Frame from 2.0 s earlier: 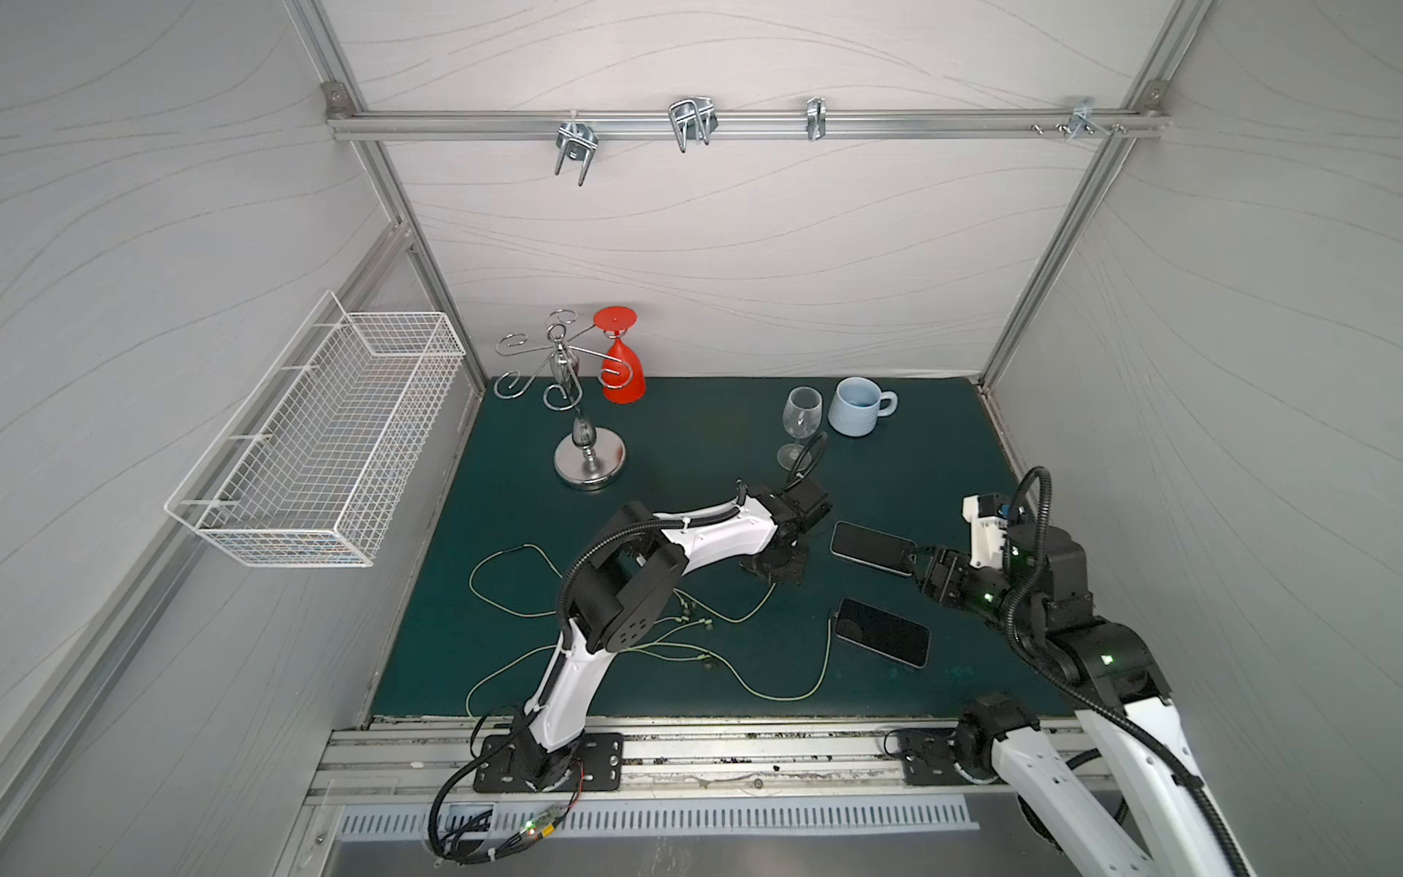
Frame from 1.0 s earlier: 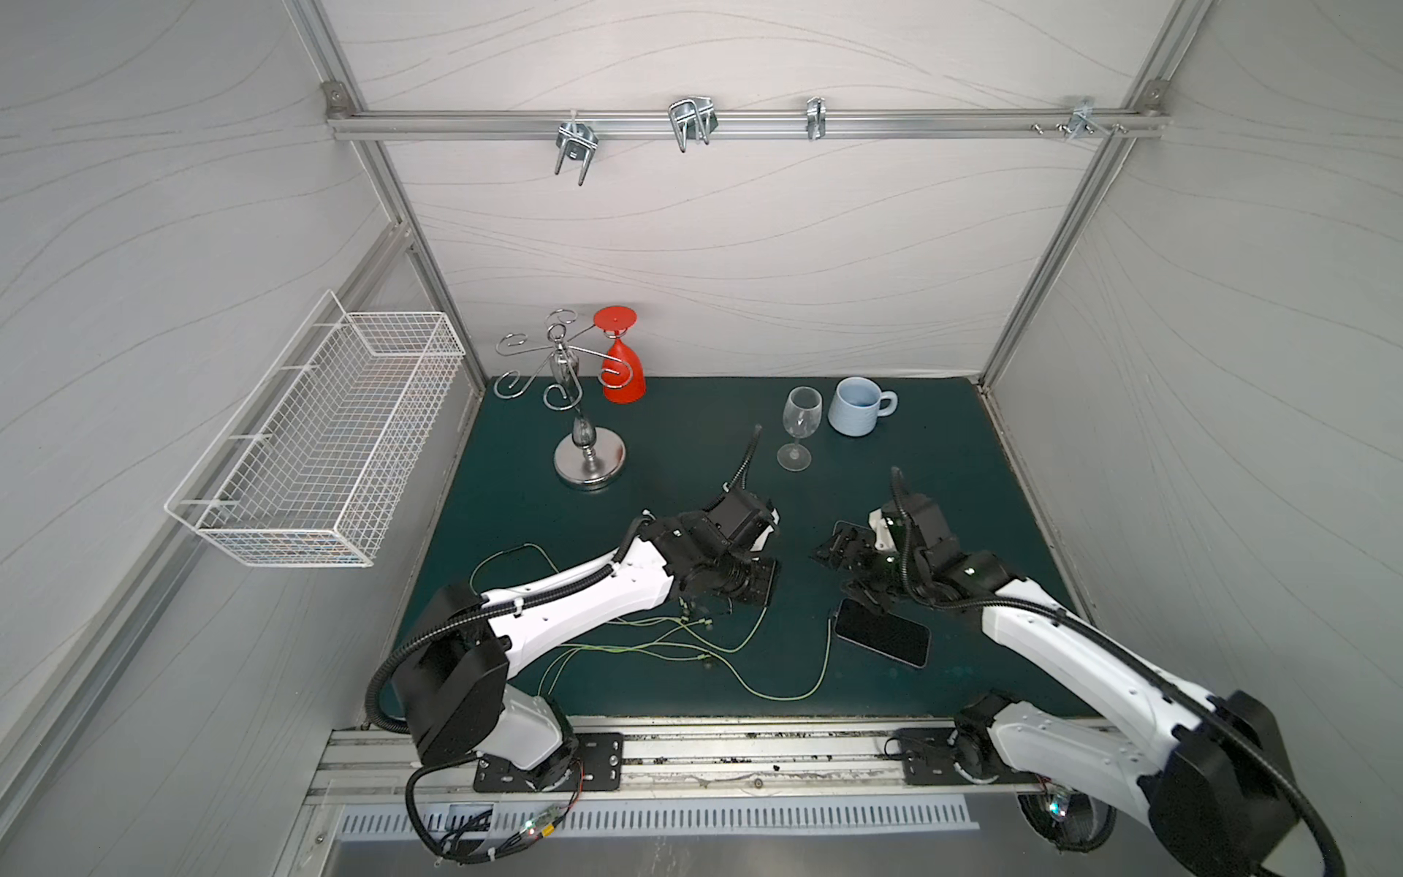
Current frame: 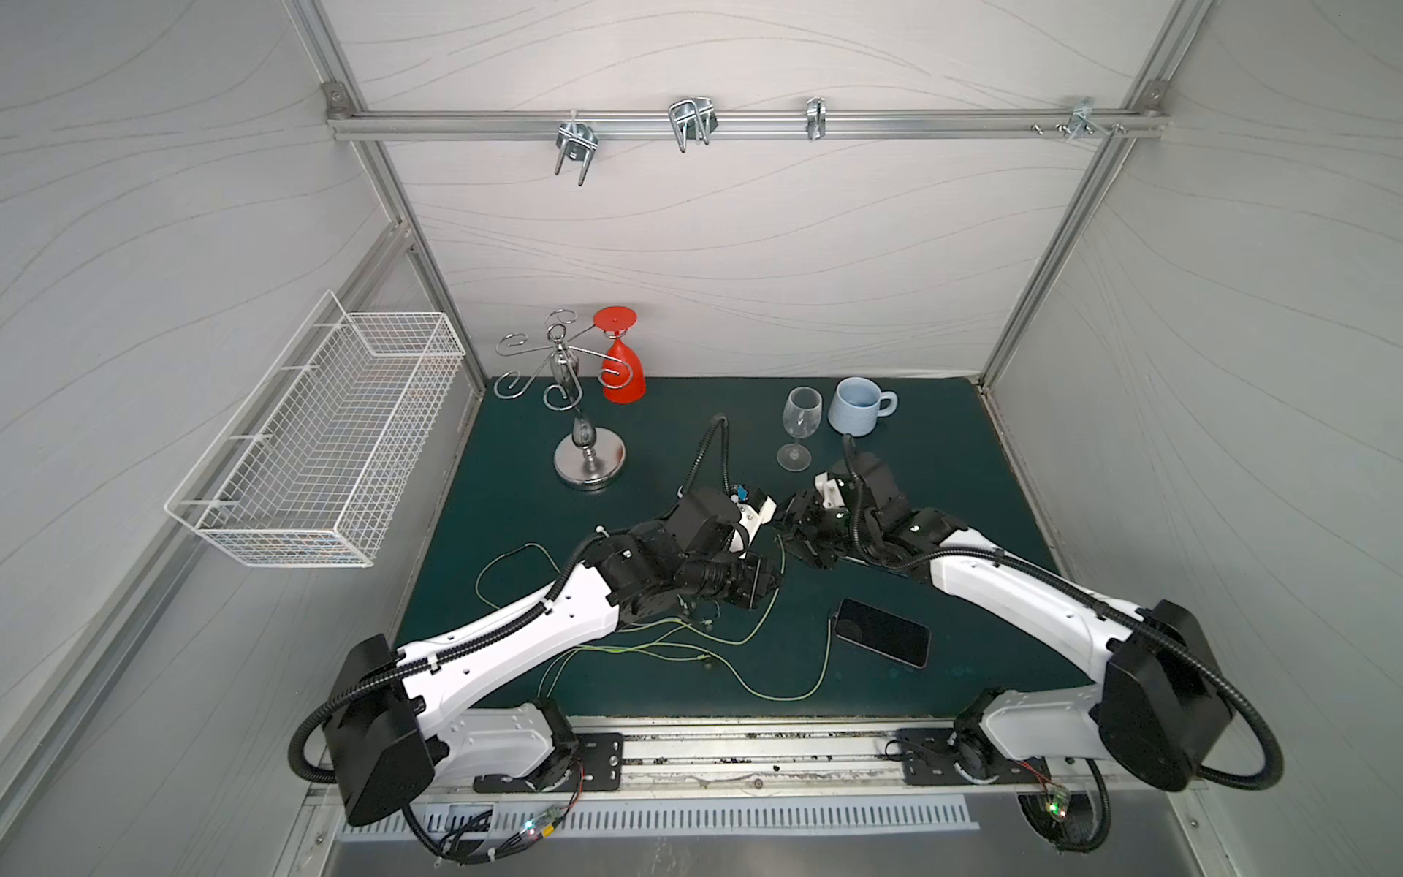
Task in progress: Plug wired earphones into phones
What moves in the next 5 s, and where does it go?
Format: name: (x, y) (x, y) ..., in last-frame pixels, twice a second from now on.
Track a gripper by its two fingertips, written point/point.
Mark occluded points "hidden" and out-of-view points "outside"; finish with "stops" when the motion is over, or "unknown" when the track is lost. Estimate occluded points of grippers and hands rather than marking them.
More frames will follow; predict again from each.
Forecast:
left gripper: (765, 605)/(776, 590) (767, 603)/(780, 585) (748, 585)/(765, 550) (750, 520)/(758, 491) (761, 506)/(769, 485) (769, 504)/(776, 487) (772, 504)/(778, 489) (772, 504)/(778, 492) (770, 499)/(773, 492) (760, 481)/(761, 475) (776, 492)/(776, 485)
right gripper: (800, 559)/(778, 526) (794, 548)/(780, 528) (804, 524)/(798, 515) (820, 563)/(813, 557) (813, 566)/(807, 559) (804, 570)/(798, 563) (802, 572)/(796, 566) (803, 573)/(795, 564) (810, 575)/(796, 556) (838, 576)/(816, 553) (884, 575)/(871, 545)

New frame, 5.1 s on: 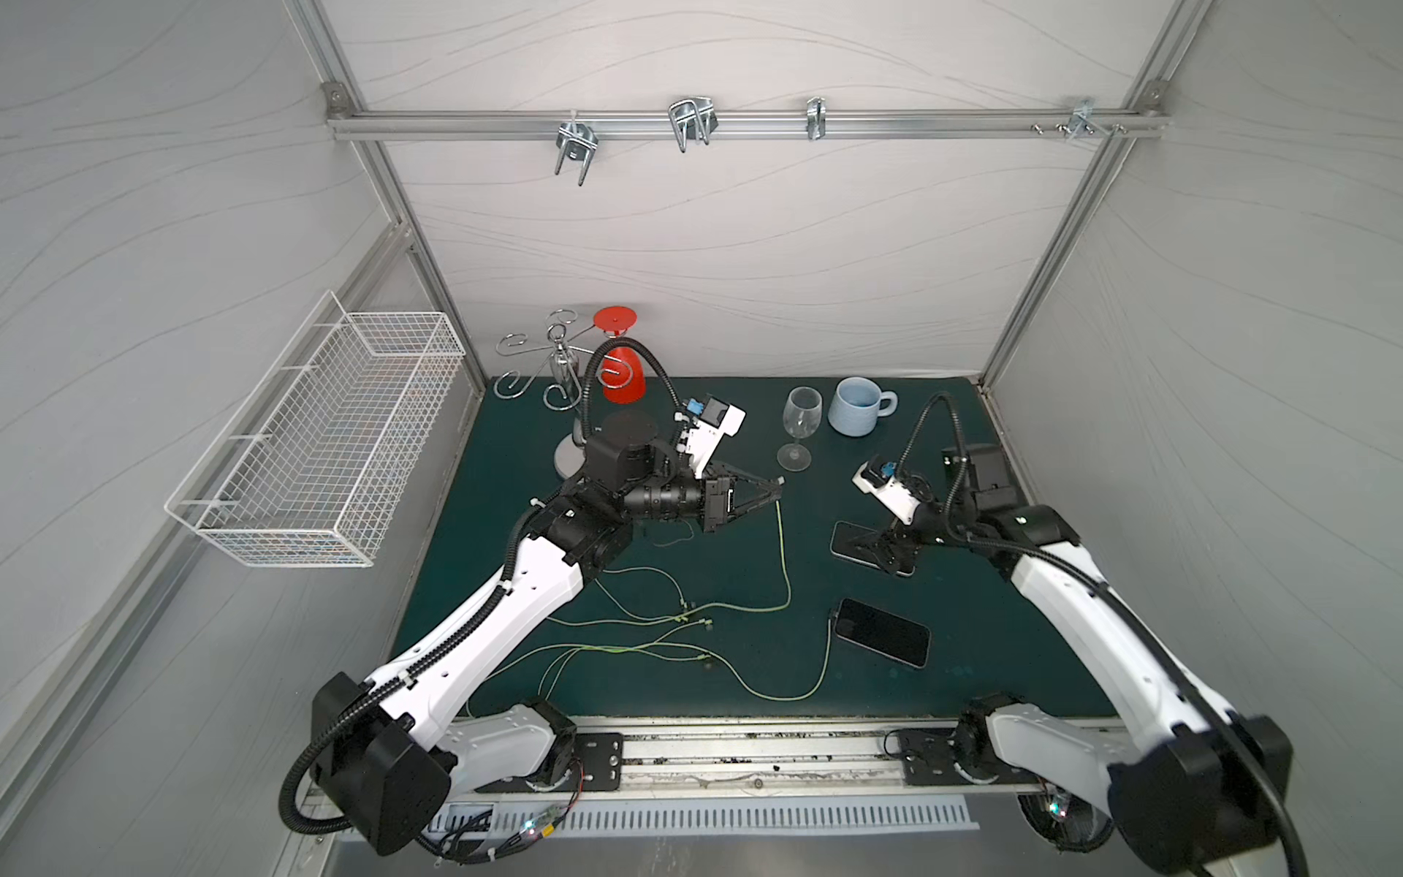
left gripper: (780, 496)/(780, 489) (774, 518)/(774, 512) (766, 544)/(766, 538) (763, 553)/(763, 546) (763, 552)/(763, 545) (763, 549)/(763, 542) (765, 542)/(765, 535) (774, 531)/(774, 524) (801, 551)/(801, 545) stops
right gripper: (894, 574)/(883, 544) (884, 560)/(883, 527) (875, 567)/(881, 530) (873, 566)/(881, 531) (872, 566)/(881, 531) (870, 567)/(879, 532) (868, 574)/(877, 539) (875, 547)/(884, 507) (872, 568)/(877, 516) stops

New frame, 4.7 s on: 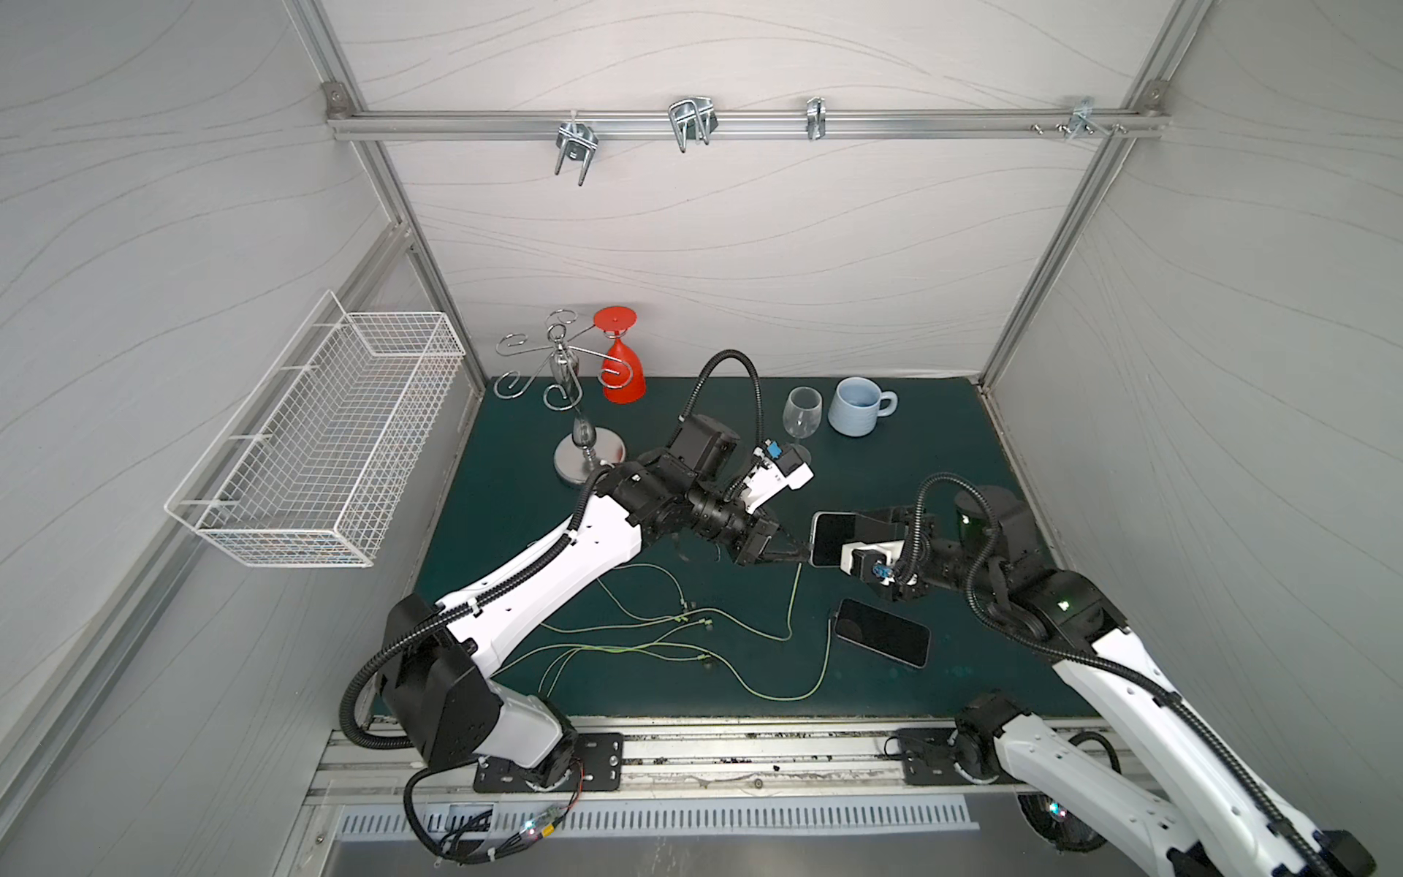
left gripper: (804, 557)/(804, 550) (803, 555)/(803, 548) (802, 555)/(802, 548) (802, 555)/(802, 548) (802, 555)/(802, 548) (803, 556)/(803, 549) (806, 557)/(806, 550) (807, 564)/(807, 557) (801, 569)/(803, 556) (753, 586)/(780, 560) (678, 583)/(700, 545)

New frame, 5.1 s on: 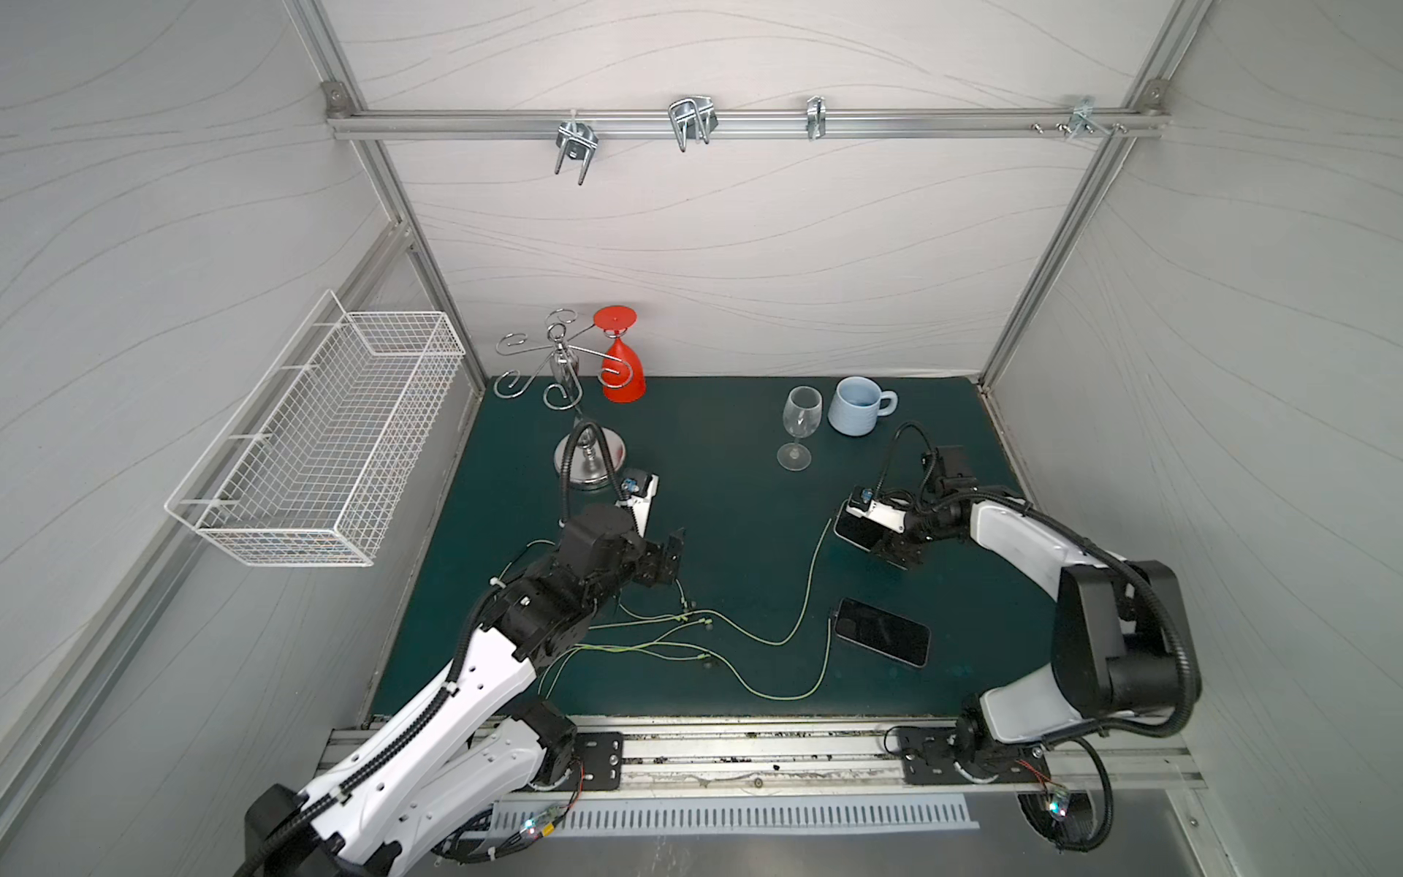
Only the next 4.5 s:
left gripper: (662, 581)/(682, 542) (636, 605)/(649, 550) (630, 616)/(642, 567) (625, 627)/(636, 583) (634, 620)/(645, 574) (620, 593)/(630, 556) (582, 551)/(608, 535) (579, 506)/(612, 500) (565, 510)/(598, 504) (566, 506)/(601, 498)
right gripper: (877, 550)/(890, 515) (875, 555)/(888, 520) (875, 563)/(887, 526) (874, 569)/(886, 531) (873, 520)/(855, 491) (886, 533)/(873, 500) stops

